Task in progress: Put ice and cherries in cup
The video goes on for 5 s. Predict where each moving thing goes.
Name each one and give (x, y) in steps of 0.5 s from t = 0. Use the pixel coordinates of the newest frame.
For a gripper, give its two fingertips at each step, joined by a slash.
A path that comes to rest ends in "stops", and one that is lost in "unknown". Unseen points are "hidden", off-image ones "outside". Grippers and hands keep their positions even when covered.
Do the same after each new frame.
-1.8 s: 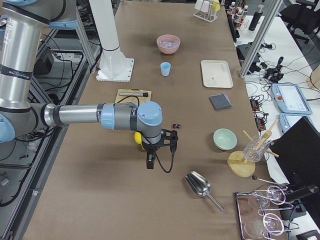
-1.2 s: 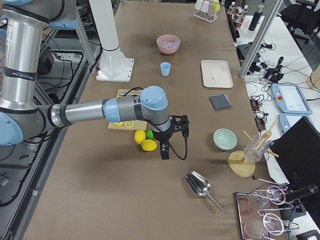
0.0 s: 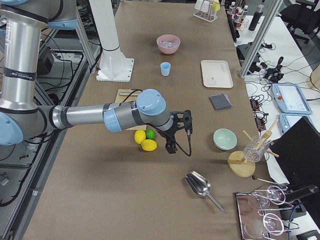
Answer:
clear ice cube: (165, 43) (165, 43) (165, 43) (165, 43) (165, 43) (165, 43) (165, 43) (165, 44) (167, 46) (168, 47) (168, 51)
robot's left gripper: outside outside/(184, 0) (182, 13)/(178, 16) (174, 28)/(170, 31) (167, 38)/(161, 41) (164, 40)/(160, 43) (162, 42)/(159, 44) (161, 43)/(159, 44) (164, 40)/(163, 40) (170, 46)/(169, 46) (167, 57)/(166, 57)
robot's right gripper: (174, 131)/(175, 150) (176, 118)/(176, 135) (179, 110)/(178, 126) (182, 106)/(181, 121) stops

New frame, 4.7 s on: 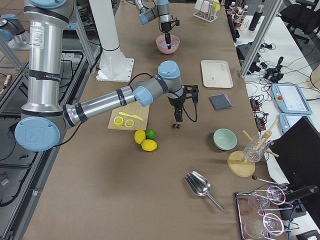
clear ice cube: (169, 48) (167, 53) (165, 57) (163, 61) hidden hidden hidden hidden hidden hidden hidden
robot's left gripper: (170, 50)/(169, 50) (165, 61)/(165, 61) (164, 62)/(164, 63) (164, 61)/(164, 63) (166, 54)/(163, 58) (171, 40)/(166, 44) (171, 35)/(166, 40) (168, 40)/(164, 45) (168, 42)/(164, 47) (168, 42)/(164, 47) (167, 45)/(164, 47)

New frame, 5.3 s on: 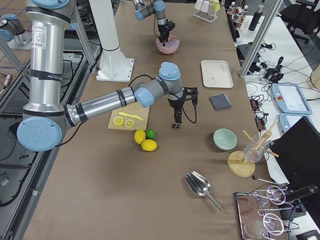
clear ice cube: (166, 44) (167, 48) (168, 51) (168, 54) (166, 58) (165, 61) hidden hidden hidden hidden hidden
robot's left gripper: (167, 45)/(164, 47) (167, 41)/(165, 43) (170, 46)/(169, 48) (169, 57)/(168, 58) (166, 61)/(166, 63) (165, 60)/(165, 63) (166, 54)/(165, 57) (174, 30)/(173, 34) (183, 6)/(180, 12) outside/(184, 3) outside/(184, 2)
robot's right gripper: (181, 109)/(180, 123) (181, 109)/(180, 123) (181, 108)/(181, 122) (181, 108)/(181, 122) (181, 108)/(181, 122) (181, 108)/(181, 122) (183, 108)/(183, 121) (181, 110)/(182, 123) (178, 114)/(179, 125) (179, 119)/(180, 127) (177, 121)/(178, 126)

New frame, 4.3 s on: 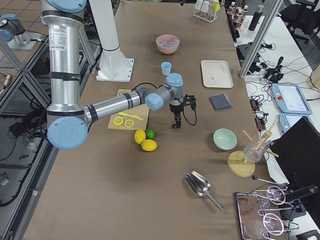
dark red cherries: (177, 126) (177, 126) (177, 126) (176, 122) (175, 103) (174, 85) (171, 73) (166, 64) (165, 62) (166, 65) hidden
robot's left gripper: outside/(183, 6) outside/(184, 2) outside/(184, 2) outside/(184, 2) outside/(184, 2) outside/(184, 2) outside/(184, 2) outside/(184, 2) outside/(184, 2) outside/(182, 1) outside
robot's right gripper: (178, 118)/(179, 127) (178, 120)/(179, 126) (176, 122)/(177, 126) (177, 123)/(177, 124) (179, 111)/(179, 112) (176, 86)/(176, 87) (167, 65)/(167, 65) (164, 59)/(164, 59) (165, 57)/(164, 61) (171, 54)/(170, 62) (181, 61)/(181, 70)

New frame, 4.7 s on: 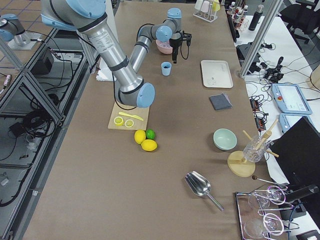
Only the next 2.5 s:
robot's right gripper: (175, 55)/(174, 63) (185, 69)/(185, 78) (188, 94)/(191, 105) (178, 126)/(182, 139) (171, 146)/(172, 162) (172, 148)/(172, 164)

